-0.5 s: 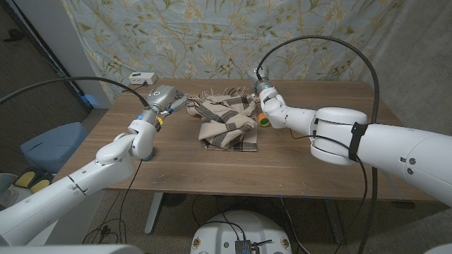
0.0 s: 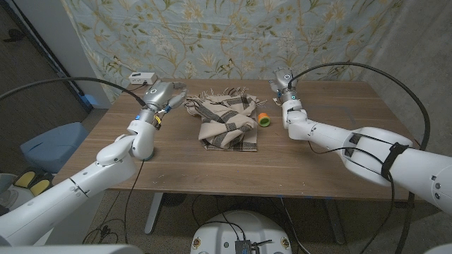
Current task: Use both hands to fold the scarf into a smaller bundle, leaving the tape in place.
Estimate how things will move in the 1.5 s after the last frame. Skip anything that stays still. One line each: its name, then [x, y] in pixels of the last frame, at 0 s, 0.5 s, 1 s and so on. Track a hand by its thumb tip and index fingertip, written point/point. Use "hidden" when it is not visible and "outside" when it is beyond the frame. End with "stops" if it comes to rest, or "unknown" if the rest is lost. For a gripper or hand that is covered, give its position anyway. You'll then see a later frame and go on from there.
left robot hand: [186, 92]/[185, 86] [184, 85]/[182, 75] [183, 81]/[180, 71] [179, 78]/[179, 71]
right robot hand: [270, 82]/[276, 75] [267, 75]/[273, 66] [267, 62]/[273, 55] [290, 66]/[295, 65]

